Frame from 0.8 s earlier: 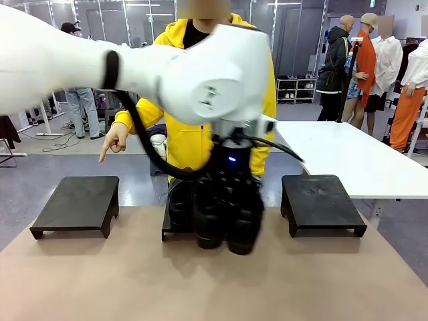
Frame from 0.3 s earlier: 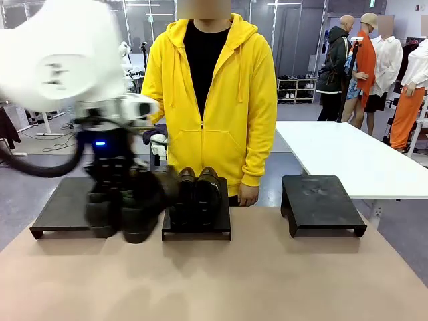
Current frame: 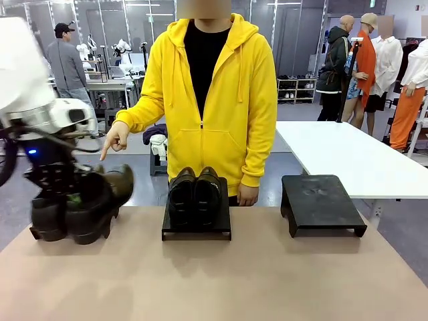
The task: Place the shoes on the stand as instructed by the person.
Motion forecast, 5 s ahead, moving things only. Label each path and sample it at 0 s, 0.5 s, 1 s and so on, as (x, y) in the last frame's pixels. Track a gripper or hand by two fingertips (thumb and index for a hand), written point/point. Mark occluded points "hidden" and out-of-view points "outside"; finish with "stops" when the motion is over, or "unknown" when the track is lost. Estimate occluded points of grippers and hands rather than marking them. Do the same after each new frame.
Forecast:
black leather shoe: (66, 203) (53, 201) (57, 190) (59, 190) (60, 192) (60, 193) stops
black leather shoe: (98, 204) (83, 201) (83, 193) (85, 192) (85, 194) stops
hand on the left: (114, 148)/(101, 160) (115, 145)/(102, 158) (114, 139)/(100, 150) (114, 136)/(100, 146) (116, 137)/(101, 147) (117, 138)/(103, 149) (118, 139)/(104, 150) (119, 139)/(105, 150) (120, 140)/(105, 151) (120, 141)/(106, 152) (122, 142)/(110, 152)
robot's left gripper: (70, 204)/(67, 204) (56, 203)/(53, 203) (64, 195)/(61, 194) (65, 193)/(63, 193) (65, 195)/(63, 195) (67, 199)/(64, 199) (71, 198)/(69, 198) (68, 200)/(65, 200) (68, 201)/(66, 201) (68, 200)/(65, 200) (78, 198)/(57, 199)

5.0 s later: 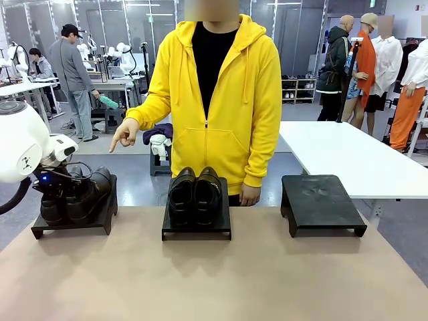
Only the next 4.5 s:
hand on the left: (122, 142)/(110, 152) (158, 165)/(150, 165) (167, 179)/(161, 182) (173, 188)/(169, 192) (174, 189)/(170, 193) (175, 191)/(171, 195) (163, 197)/(159, 200) (154, 201)/(149, 204) (157, 202)/(152, 205) (159, 202)/(154, 205)
hand on the right: (240, 201)/(242, 207) (241, 201)/(244, 207) (245, 200)/(247, 206) (248, 200)/(251, 206) (251, 199)/(253, 205) (253, 199)/(256, 205) (234, 199)/(236, 204) (228, 201)/(230, 205) stops
robot's left gripper: (78, 198)/(57, 199) (78, 193)/(54, 194) (79, 190)/(49, 190) (78, 191)/(48, 192) (78, 191)/(48, 191) (69, 170)/(37, 175) (19, 149)/outside outside outside outside

